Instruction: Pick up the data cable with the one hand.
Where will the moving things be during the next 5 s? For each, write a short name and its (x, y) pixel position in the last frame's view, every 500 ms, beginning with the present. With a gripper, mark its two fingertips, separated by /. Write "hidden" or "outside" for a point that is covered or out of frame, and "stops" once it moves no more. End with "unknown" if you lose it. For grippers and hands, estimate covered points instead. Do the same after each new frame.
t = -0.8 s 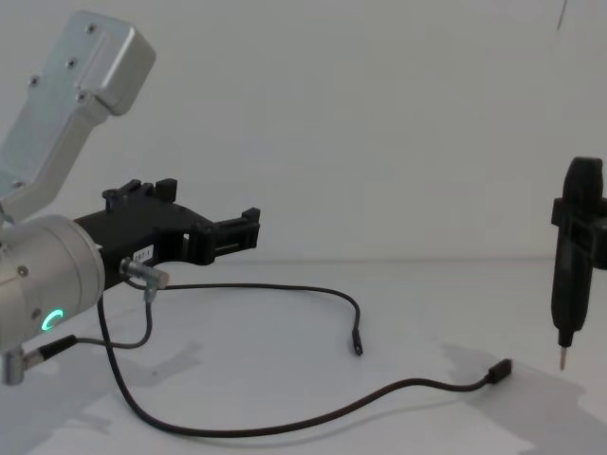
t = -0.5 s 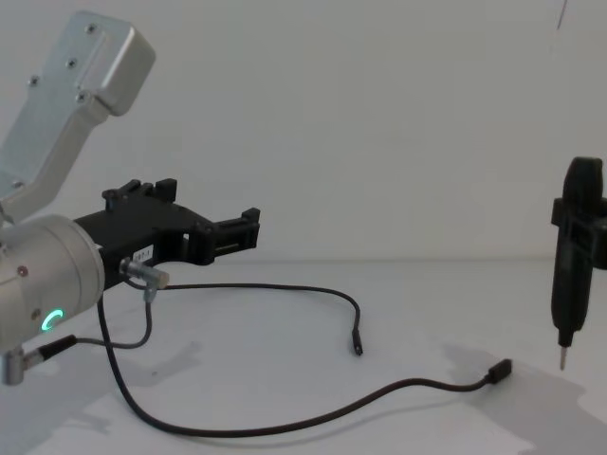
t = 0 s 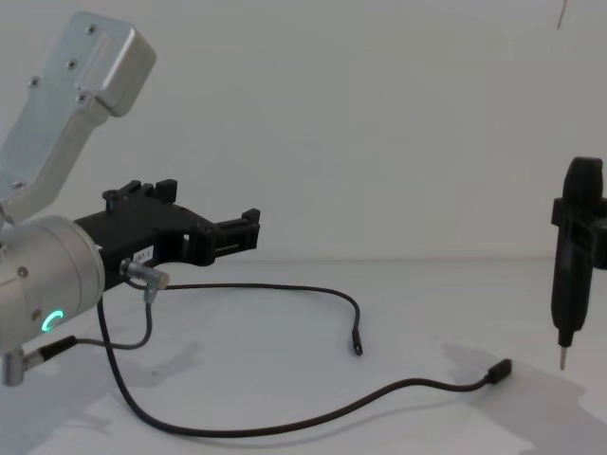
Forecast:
left gripper: (253, 230)/(169, 193) (253, 230)/(169, 193) (276, 228)/(195, 191) (314, 230)/(238, 194) (378, 256)/(311, 224) (414, 296)/(356, 263) (437, 336)/(388, 299) (444, 359)/(399, 322) (443, 370)/(408, 337) (439, 377)/(415, 350) (429, 372)/(415, 355)

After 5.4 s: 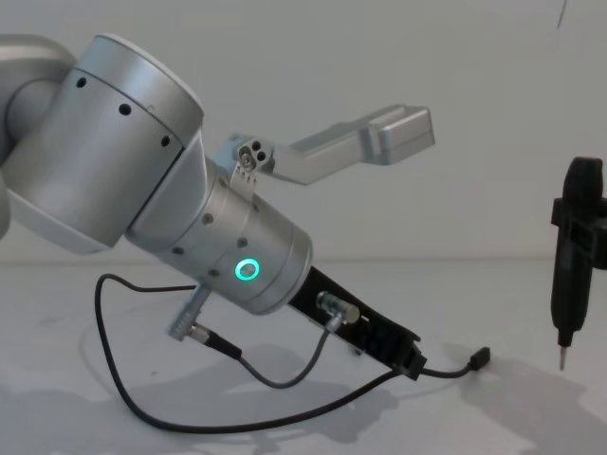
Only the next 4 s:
black data cable: (257, 364) (259, 353) (266, 333) (275, 323) (284, 315) (285, 312) stops
black test pen: (575, 253) (580, 221) (590, 166) (595, 131) (591, 116) stops
left gripper: (420, 368)/(415, 359) (424, 342)/(418, 334) (428, 297)/(422, 290) (427, 272)/(422, 264) (429, 256)/(424, 249) (429, 253)/(424, 246) stops
right gripper: (572, 230)/(557, 212) (579, 197)/(563, 180) (593, 135)/(577, 122) (603, 93)/(588, 82) (604, 75)/(590, 64) stops

